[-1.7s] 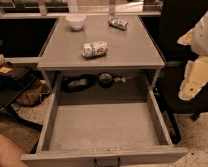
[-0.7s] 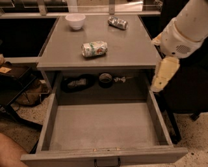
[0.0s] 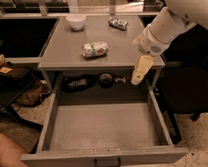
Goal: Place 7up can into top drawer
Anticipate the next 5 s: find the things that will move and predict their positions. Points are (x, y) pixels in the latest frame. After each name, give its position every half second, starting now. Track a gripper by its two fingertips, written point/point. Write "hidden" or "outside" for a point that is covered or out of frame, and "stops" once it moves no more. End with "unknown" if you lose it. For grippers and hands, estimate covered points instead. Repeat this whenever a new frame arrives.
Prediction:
white and green 7up can: (95, 49) (95, 49) (95, 49) (95, 49) (95, 49) (95, 49) (94, 48) (94, 46) (93, 44) stops
robot gripper: (135, 83)/(133, 42) (125, 75)/(123, 38) (116, 67)/(113, 34) (104, 57)/(98, 25) (96, 51)/(88, 19) (95, 53)/(87, 24) (93, 52)/(87, 31) (91, 46)/(87, 35) (90, 34)/(88, 32) (85, 22)/(83, 20) (84, 18)/(82, 16)

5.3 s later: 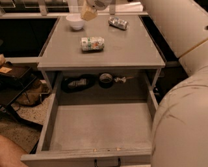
white and green 7up can: (93, 44) (93, 44) (93, 44) (93, 45) (93, 44) (93, 44) (93, 44) (92, 44) (91, 44) (99, 24) (99, 21)
robot gripper: (84, 19)/(82, 17) (87, 27)/(86, 12) (89, 35)/(90, 8) (91, 42)/(92, 8) (92, 48)/(94, 16) (93, 54)/(95, 24) (90, 56)/(91, 33) (89, 52)/(91, 38) (89, 51)/(91, 39) (96, 34)/(101, 16) (94, 32)/(102, 10)

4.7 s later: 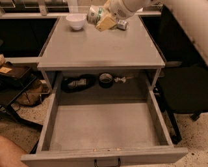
white and green 7up can: (102, 18) (98, 23) (98, 37) (99, 55) (100, 73) (105, 86) (110, 100) (113, 111) (111, 115) (110, 118) (110, 118)
robot gripper: (98, 29)/(104, 8) (92, 34)/(101, 12) (91, 47)/(101, 25) (92, 64)/(103, 45) (93, 82)/(104, 64) (98, 94)/(109, 78) (104, 107)/(113, 92) (107, 117)/(116, 103) (106, 122)/(115, 108) (104, 124)/(113, 111) (104, 124)/(113, 111)

